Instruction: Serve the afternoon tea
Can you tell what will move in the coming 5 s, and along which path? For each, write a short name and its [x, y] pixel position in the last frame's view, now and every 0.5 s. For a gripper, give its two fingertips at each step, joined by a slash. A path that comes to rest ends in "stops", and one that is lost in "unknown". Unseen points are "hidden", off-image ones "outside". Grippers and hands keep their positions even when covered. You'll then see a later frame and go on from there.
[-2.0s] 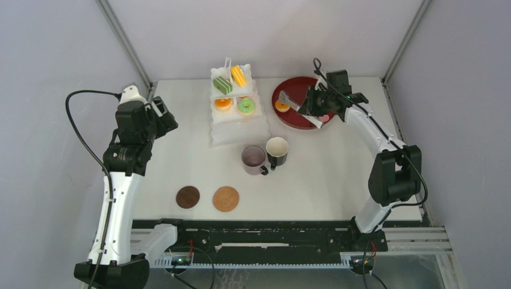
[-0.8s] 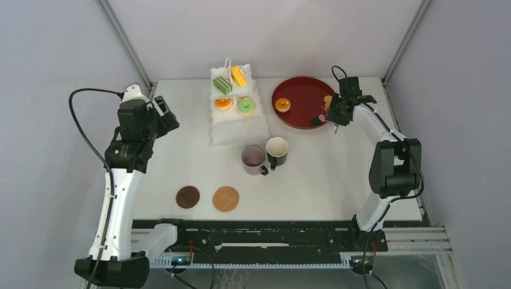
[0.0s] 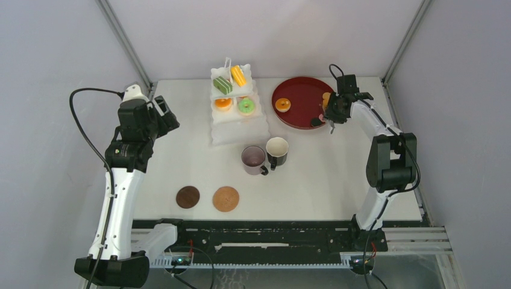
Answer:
metal serving tongs: [329, 119] [328, 115] [326, 111] [321, 107] [312, 126] [311, 130] [306, 126] [304, 128] [309, 129] [313, 130] [312, 132]
orange fish-shaped cookie: [325, 103] [320, 105] [315, 105] [309, 101] [292, 115] [289, 118] [288, 117] [291, 118] [297, 117] stops
robot's right gripper: [325, 119]/[331, 121] [325, 113]/[331, 115] [322, 112]/[328, 113] [319, 108]/[324, 110] [306, 129]/[311, 129] [307, 129]/[312, 130] [302, 126]/[309, 127] [299, 127]/[306, 126] [306, 129]/[314, 128] [308, 131]/[317, 130] [309, 132]/[314, 132]

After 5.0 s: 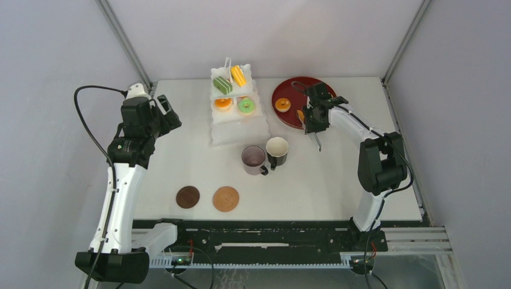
metal serving tongs: [312, 132] [310, 120] [289, 125] [279, 128] [276, 130] [274, 129] [272, 127] [272, 130] [291, 127] [311, 124] [327, 122]
orange fish-shaped cookie: [300, 116] [301, 99] [274, 108] [265, 115] [262, 125] [260, 128] [257, 130] stops
robot's left gripper: [156, 125]/[176, 115] [155, 124]/[176, 115] [154, 124]/[175, 115] [152, 124]/[173, 115] [152, 124]/[173, 115] [152, 124]/[173, 115] [152, 124]/[173, 115] [152, 124]/[172, 115] [153, 124]/[174, 115] [190, 75]/[215, 72] [212, 58]/[234, 59]
robot's right gripper: [309, 132]/[314, 132] [310, 121]/[316, 121] [287, 126]/[292, 125] [275, 131]/[280, 129] [274, 132]/[281, 130] [273, 133]/[280, 130] [270, 129]/[278, 127] [272, 132]/[279, 130] [279, 128]/[283, 127] [316, 125]/[320, 125] [325, 124]/[328, 125]

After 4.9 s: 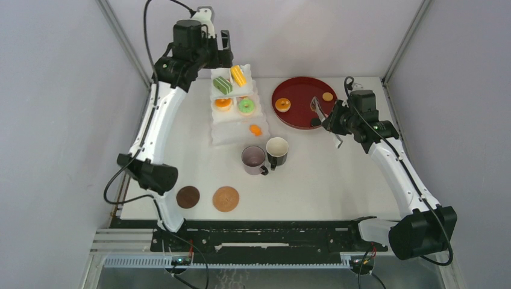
orange fish-shaped cookie: [255, 130] [255, 130] [258, 125] [255, 115] stops
yellow striped cake: [239, 76] [238, 75] [238, 76] hidden hidden [226, 72] stops
green glazed donut: [247, 105] [246, 105] [248, 102] [245, 96] stops
robot's left gripper: [208, 55]/[232, 56] [225, 63]/[229, 63] [230, 64]/[230, 64] [224, 59]/[224, 59] [220, 56]/[241, 47] [196, 53]/[218, 50] [201, 60]/[217, 65] [205, 66]/[215, 76] [217, 54]/[221, 62] [228, 50]/[227, 60] [226, 53]/[224, 63]

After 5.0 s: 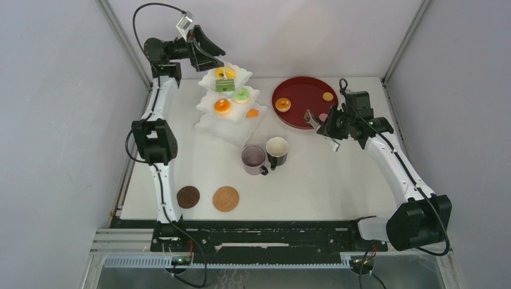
orange fish-shaped cookie: [252, 113] [252, 113] hidden hidden hidden hidden hidden hidden [224, 133] stops
green striped cake: [225, 85] [225, 88] [230, 88] [232, 89] [232, 89] [232, 90] [233, 91] [233, 90] [234, 88] [236, 82] [236, 79]
yellow striped cake: [226, 72] [226, 73] [217, 80] stops
orange glazed donut: [223, 106] [223, 108] [229, 113] [231, 115] [231, 115] [231, 116] [232, 116] [232, 117] [233, 117] [236, 110] [239, 107]
green glazed donut: [241, 95] [241, 96] [235, 98] [233, 99] [233, 99] [233, 100] [232, 100] [232, 101] [232, 101] [230, 97] [220, 98]
robot's left gripper: [226, 53]/[224, 63] [225, 56]/[224, 61] [224, 57]/[224, 57] [222, 51]/[221, 61] [222, 60]/[220, 70] [227, 63]/[225, 70] [227, 66]/[226, 68] [228, 67]/[228, 67] [228, 63]/[228, 63] [227, 54]/[227, 54] [229, 58]/[229, 58]

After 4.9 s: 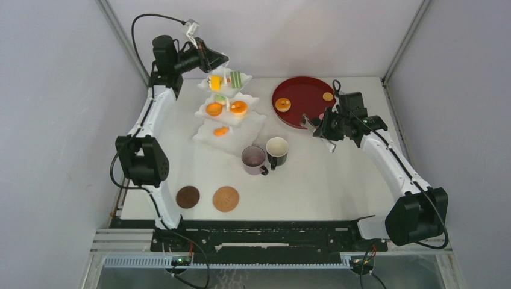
metal serving tongs: [318, 132] [319, 132] [323, 127] [329, 126] [331, 119] [334, 118] [329, 127] [316, 118] stops
black sandwich cookie: [315, 122] [315, 122] [315, 122] [315, 122] [315, 122] [315, 122] [315, 122] [306, 112] stops
robot's left gripper: [228, 57]/[228, 57] [226, 57]/[226, 57] [228, 55]/[228, 55] [227, 56]/[232, 57] [219, 58]/[236, 60] [203, 58]/[224, 58] [172, 67]/[198, 64] [166, 81]/[193, 79] [166, 87]/[193, 84] [163, 88]/[190, 85] [161, 89]/[188, 85]
robot's right gripper: [315, 135]/[318, 136] [315, 135]/[318, 135] [320, 128]/[323, 129] [326, 126]/[329, 127] [329, 120]/[333, 122] [330, 116]/[334, 118] [325, 128]/[328, 130] [313, 119]/[317, 120] [312, 115]/[318, 116] [313, 123]/[321, 123] [311, 127]/[320, 127]

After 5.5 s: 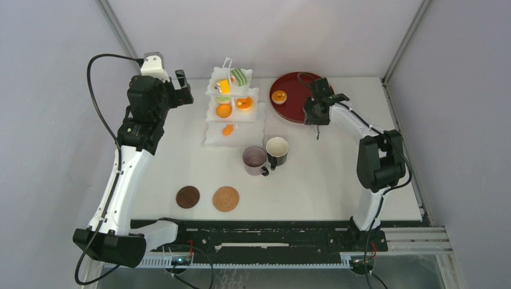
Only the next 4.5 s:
metal serving tongs: [313, 122] [312, 121] [303, 115] [292, 117] [274, 126] [265, 131] [265, 131] [268, 130] [287, 126] [324, 119]
black sandwich cookie: [307, 109] [307, 109] [294, 105] [279, 107] [262, 118] [250, 129] [249, 132] stops
robot's right gripper: [308, 123]/[318, 124] [308, 122]/[316, 122] [302, 117]/[310, 117] [288, 119]/[296, 119] [268, 128]/[275, 127] [264, 135]/[270, 133] [263, 137]/[271, 134] [265, 130]/[272, 128] [282, 131]/[283, 130] [327, 120]/[329, 121]

